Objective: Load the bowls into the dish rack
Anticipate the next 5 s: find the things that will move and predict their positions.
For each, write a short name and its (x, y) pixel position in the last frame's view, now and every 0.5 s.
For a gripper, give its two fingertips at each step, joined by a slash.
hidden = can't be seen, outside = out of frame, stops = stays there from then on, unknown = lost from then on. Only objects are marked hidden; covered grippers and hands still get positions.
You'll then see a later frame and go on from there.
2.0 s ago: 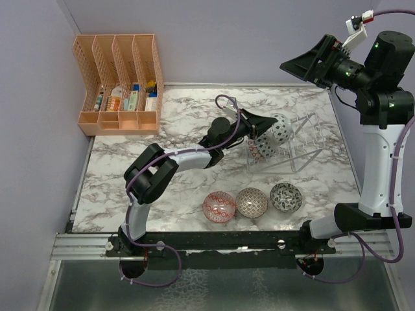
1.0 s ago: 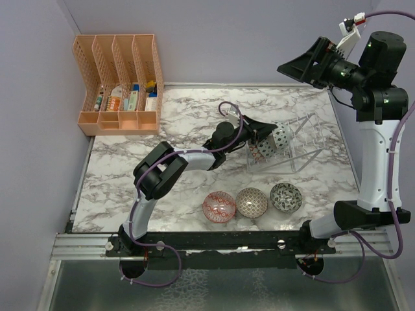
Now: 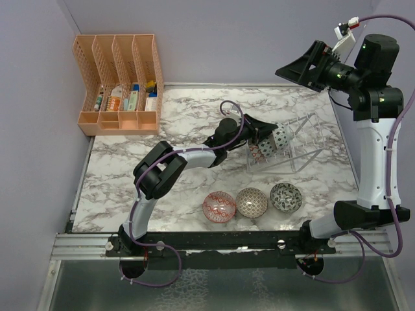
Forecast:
blue-grey bowl with red patterned interior: (219, 207) (219, 207) (219, 207) (219, 207) (219, 207) (219, 207) (219, 207) (219, 207) (219, 205) (219, 196) (212, 155)
robot's left gripper: (276, 128)/(277, 126) (273, 136)/(275, 131) (270, 139)/(274, 131) (265, 137)/(271, 129) (255, 133)/(263, 122) (230, 142)/(245, 133) (221, 193)/(238, 200) (220, 214)/(233, 225) (224, 217)/(229, 222) (223, 215)/(223, 216) (233, 164)/(234, 164)
robot's right gripper: (277, 72)/(292, 78) (276, 74)/(291, 81) (276, 76)/(291, 82) (276, 77)/(291, 83) (276, 78)/(291, 85) (276, 81)/(290, 88) (275, 90)/(290, 96) (275, 96)/(291, 103) (276, 97)/(292, 104) (277, 96)/(294, 102) (282, 77)/(298, 85)

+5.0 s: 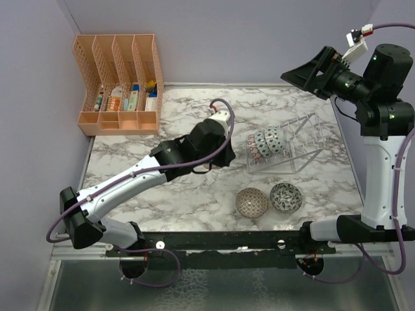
blue-grey bowl with red patterned interior: (212, 154) (264, 133) (286, 126) (290, 130) (292, 132) (292, 133) (291, 134) (287, 137) stops
robot's left gripper: (235, 157)/(236, 157) (277, 121)/(278, 120) (287, 114)/(287, 114) (293, 114)/(293, 114) (293, 118)/(293, 118) (291, 120)/(291, 120) (293, 120)/(293, 120) (289, 126)/(289, 123) (288, 130)/(290, 123) (285, 133)/(290, 124) (282, 134)/(289, 125)
robot's right gripper: (283, 75)/(298, 82) (287, 54)/(300, 63) (287, 51)/(297, 58) (285, 55)/(295, 62) (285, 56)/(296, 62) (283, 58)/(296, 64) (283, 59)/(295, 64) (282, 61)/(294, 67) (281, 62)/(293, 69) (282, 64)/(293, 71) (282, 66)/(294, 72)

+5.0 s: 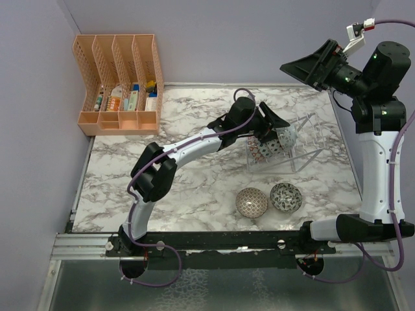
brown lattice-patterned bowl: (252, 202) (252, 202) (252, 202) (252, 202) (252, 202) hidden (250, 198) hidden (272, 137) (293, 132) (298, 126)
robot's left gripper: (281, 135)/(289, 125) (274, 138)/(282, 128) (265, 141)/(275, 130) (243, 147)/(262, 146) (258, 200)/(271, 217) (250, 209)/(256, 221) (256, 210)/(256, 210) (267, 194)/(268, 195) (280, 142)/(281, 142) (297, 125)/(297, 125) (298, 117)/(298, 117)
robot's right gripper: (282, 66)/(294, 73) (281, 68)/(293, 75) (281, 70)/(292, 77) (281, 70)/(292, 77) (281, 75)/(294, 83) (280, 79)/(294, 87) (280, 79)/(294, 87) (282, 72)/(295, 81) (289, 49)/(296, 59) (291, 44)/(295, 54) (292, 46)/(296, 56)

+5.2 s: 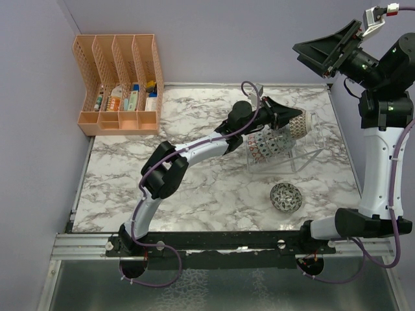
brown lattice-patterned bowl: (300, 124) (301, 127) (301, 130) (300, 130) (299, 131) (296, 133) stops
robot's left gripper: (300, 112)/(301, 112) (301, 116)/(301, 115) (301, 118)/(301, 117) (302, 118)/(302, 115) (298, 124)/(298, 119) (294, 127)/(296, 120) (287, 130)/(292, 122) (280, 129)/(287, 121) (262, 136)/(273, 136) (277, 188)/(284, 207) (285, 201)/(286, 222)
robot's right gripper: (295, 46)/(299, 56) (295, 46)/(299, 55) (293, 51)/(299, 59) (291, 52)/(297, 61) (290, 53)/(296, 63) (289, 55)/(295, 65) (289, 59)/(295, 68) (289, 60)/(296, 69) (290, 60)/(296, 69) (289, 61)/(296, 72) (289, 65)/(296, 75)

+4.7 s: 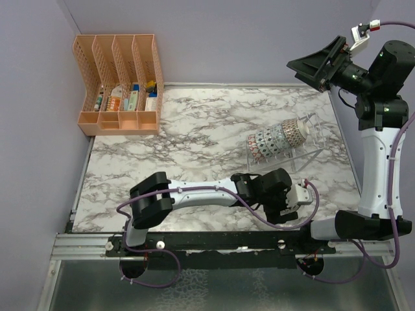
pink bowl with dark floral interior: hidden hidden (285, 196) (277, 189) (275, 168) (292, 132) (299, 127) (307, 123) (311, 122) (312, 125) (308, 127)
robot's left gripper: (281, 201)/(284, 222) (285, 202)/(286, 221) (281, 205)/(281, 212) (275, 210)/(275, 211) (281, 174)/(281, 175) (298, 129)/(298, 129) (306, 107)/(306, 107) (309, 104)/(309, 104) (311, 108)/(311, 107) (311, 111)/(311, 111) (307, 116)/(307, 114)
robot's right gripper: (289, 63)/(296, 74) (288, 66)/(296, 77) (287, 67)/(295, 76) (287, 65)/(296, 75) (292, 53)/(298, 64) (298, 41)/(300, 50) (300, 40)/(300, 49) (302, 41)/(302, 49) (300, 42)/(300, 50) stops

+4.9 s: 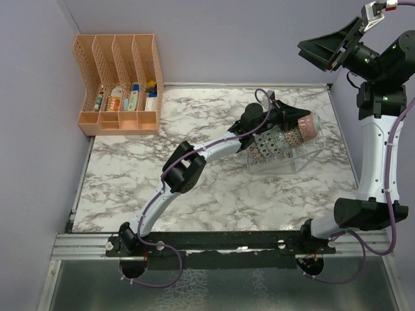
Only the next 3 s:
robot's left gripper: (309, 113)/(309, 112) (307, 117)/(307, 114) (302, 122)/(303, 117) (295, 122)/(298, 116) (287, 122)/(294, 113) (259, 118)/(274, 108) (198, 121)/(223, 114)
robot's right gripper: (300, 43)/(300, 51) (299, 44)/(299, 53) (298, 46)/(299, 54) (298, 48)/(299, 56) (298, 50)/(298, 58) (298, 51)/(298, 59) (294, 62)/(296, 72)

